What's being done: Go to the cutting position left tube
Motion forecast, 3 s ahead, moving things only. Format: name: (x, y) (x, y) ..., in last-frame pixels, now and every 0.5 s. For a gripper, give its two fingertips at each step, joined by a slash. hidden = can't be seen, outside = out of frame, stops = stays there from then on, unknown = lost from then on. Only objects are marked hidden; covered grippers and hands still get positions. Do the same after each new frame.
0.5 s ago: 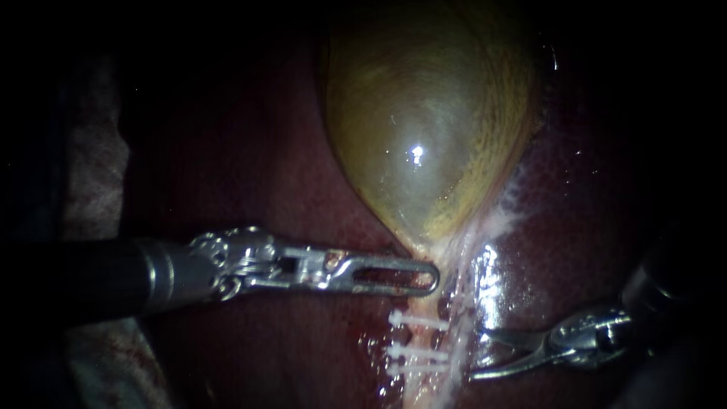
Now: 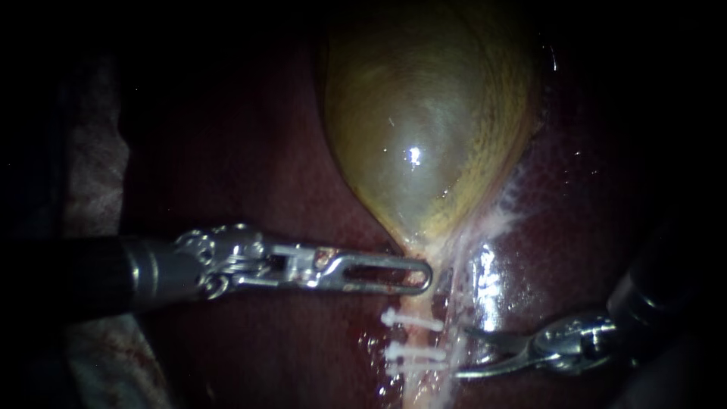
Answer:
pale duct with white clips: (418, 334) (412, 336) (407, 338) stops
left gripper: (432, 275)/(403, 253) (425, 278)/(393, 254) (419, 281)/(382, 254) (415, 283)/(376, 254) stops
right gripper: (463, 329)/(454, 375) (446, 333)/(435, 375) (428, 336)/(416, 375) (413, 337)/(400, 370) (403, 334)/(388, 359) (394, 339)/(374, 354) (392, 340)/(372, 354)

